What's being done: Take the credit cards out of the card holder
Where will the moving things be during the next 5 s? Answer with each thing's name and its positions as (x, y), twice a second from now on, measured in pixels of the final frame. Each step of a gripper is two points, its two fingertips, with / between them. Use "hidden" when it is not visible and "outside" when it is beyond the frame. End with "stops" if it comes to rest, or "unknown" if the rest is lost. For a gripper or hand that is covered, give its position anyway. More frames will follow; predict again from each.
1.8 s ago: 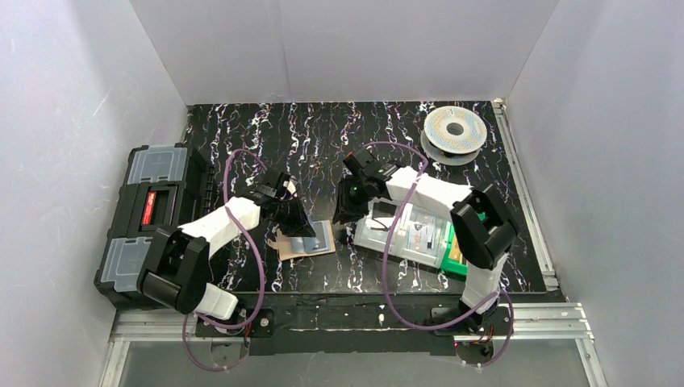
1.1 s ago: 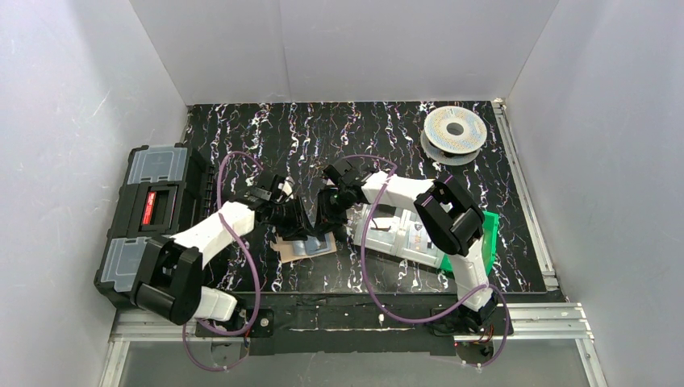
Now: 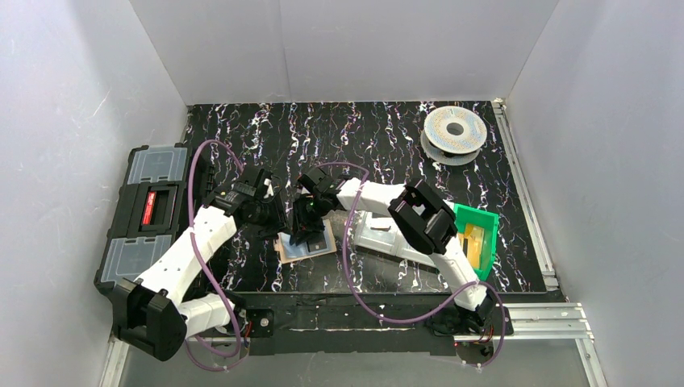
left gripper: (281, 234)/(290, 231) (281, 236)/(291, 230) (298, 230)/(309, 223) (303, 241)/(311, 235) (305, 242)/(312, 238) (305, 243)/(311, 239) (304, 245)/(310, 241) (301, 248)/(307, 244) (300, 250)/(305, 246) (299, 252)/(304, 248) (304, 245)/(308, 242)
right gripper: (291, 243)/(298, 242) (292, 242)/(299, 241) (312, 223)/(320, 223) (325, 230)/(331, 229) (323, 236)/(330, 235) (322, 238)/(328, 237) (321, 239)/(326, 238) (319, 239)/(324, 238) (318, 240)/(323, 239) (317, 241)/(323, 239) (321, 234)/(328, 233)

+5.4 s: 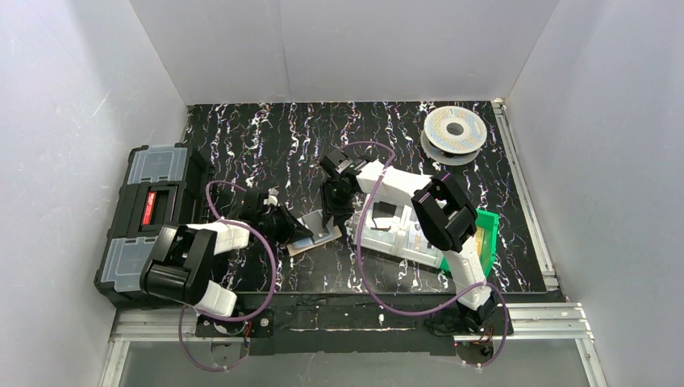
black credit card: (316, 226) (316, 225) (316, 224) (314, 225) (312, 225) (311, 226) (312, 226) (313, 226) (304, 225) (292, 223) (304, 197)
left gripper: (309, 237)/(313, 234) (308, 237)/(313, 234) (308, 236)/(312, 233) (306, 237)/(310, 234) (303, 238)/(308, 235) (303, 238)/(307, 235) (304, 237)/(309, 234) (306, 236)/(310, 233) (298, 233)/(301, 229) (289, 229)/(291, 224) (301, 204)/(302, 200)
right gripper: (325, 227)/(335, 226) (327, 226)/(336, 224) (329, 224)/(337, 222) (329, 224)/(337, 222) (329, 224)/(337, 222) (329, 224)/(337, 222) (329, 224)/(337, 222) (329, 224)/(337, 222) (328, 224)/(338, 223) (327, 224)/(339, 223) (323, 186)/(344, 194)

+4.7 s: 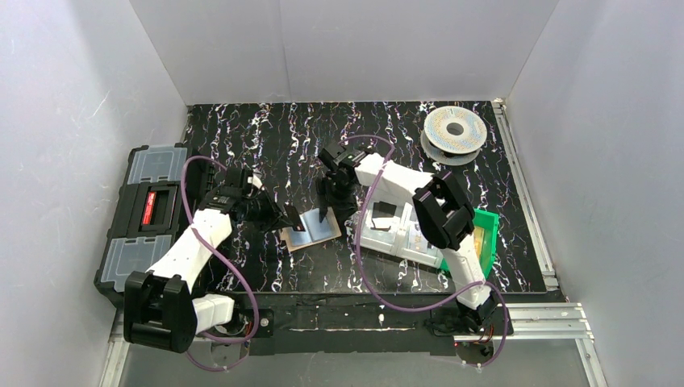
black credit card: (294, 218) (309, 186) (322, 171) (327, 171) (364, 197) (379, 216) (383, 226) stops
left gripper: (291, 224)/(293, 220) (306, 193)/(307, 190) (314, 177)/(315, 174) (312, 190)/(319, 173) (300, 207)/(318, 188) (296, 214)/(314, 195) (301, 220)/(323, 208) (303, 227)/(331, 224) (306, 229)/(331, 229) (309, 229)/(327, 229) (313, 228)/(321, 228)
right gripper: (321, 221)/(341, 221) (325, 168)/(346, 181) (324, 165)/(331, 176) (328, 170)/(331, 175) (367, 195)/(371, 199) (381, 216)/(385, 219) (379, 211)/(390, 218) (379, 205)/(394, 215) (381, 205)/(396, 215) (379, 205)/(396, 216) (368, 204)/(385, 214)

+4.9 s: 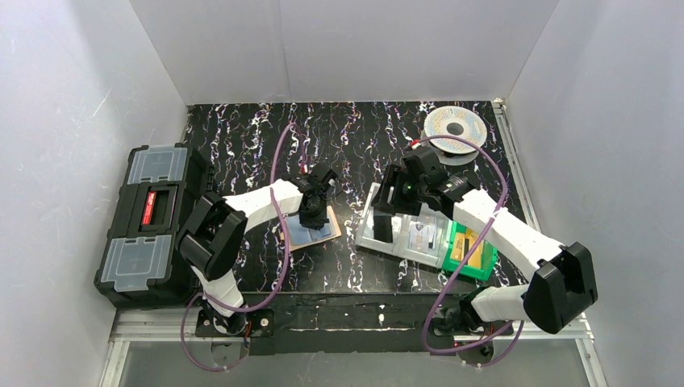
left gripper: (313, 228)/(322, 228) (314, 230)/(320, 228) (314, 230)/(320, 228) (314, 230)/(320, 228) (314, 230)/(320, 228) (314, 230)/(320, 228) (299, 236)/(310, 232) (283, 234)/(296, 229) (278, 233)/(289, 229) (273, 228)/(287, 224) (284, 224)/(296, 220)
right gripper: (373, 203)/(390, 214) (335, 210)/(352, 213) (323, 226)/(339, 229) (323, 228)/(336, 230) (323, 229)/(333, 231) (323, 231)/(331, 231) (324, 232)/(330, 231) (307, 227)/(314, 227) (295, 232)/(302, 231) (287, 224)/(299, 228) (303, 212)/(315, 216)

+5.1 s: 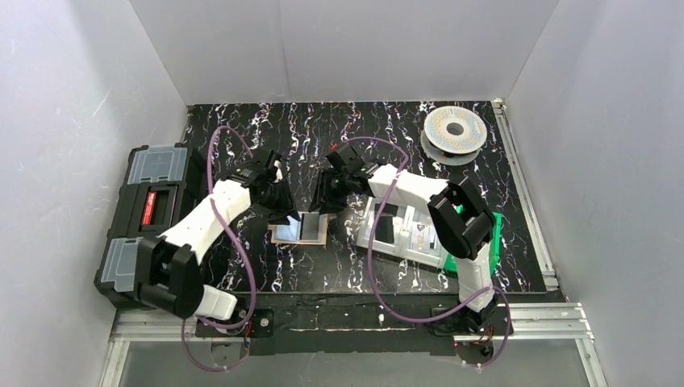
left gripper: (289, 223)/(299, 219) (296, 227)/(304, 222) (304, 231)/(310, 227) (303, 238)/(308, 234) stops
right gripper: (310, 210)/(321, 213) (317, 220)/(325, 221) (323, 226)/(329, 226) (325, 226)/(330, 226) (326, 227)/(331, 226) (325, 231)/(330, 230) (323, 233)/(329, 232) stops

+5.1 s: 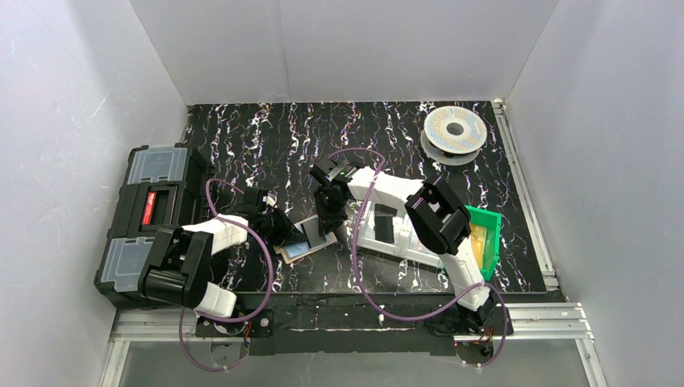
black credit card: (312, 232) (311, 233) (310, 233) (310, 233) (308, 234) (299, 236) (289, 231) (297, 208) (305, 184) (311, 176) (331, 189)
left gripper: (300, 242)/(305, 237) (298, 242)/(303, 238) (302, 240)/(306, 236) (302, 238)/(307, 234) (300, 238)/(304, 235) (289, 237)/(292, 233) (281, 228)/(284, 224) (287, 208)/(290, 205) (300, 190)/(302, 187) (305, 184)/(307, 180) (302, 198)/(310, 184)
right gripper: (321, 235)/(326, 233) (320, 235)/(326, 233) (321, 234)/(327, 233) (321, 234)/(327, 233) (320, 234)/(327, 233) (317, 234)/(327, 233) (315, 225)/(329, 226) (314, 193)/(335, 198) (316, 179)/(322, 191) (319, 178)/(320, 184) (336, 189)/(338, 193)

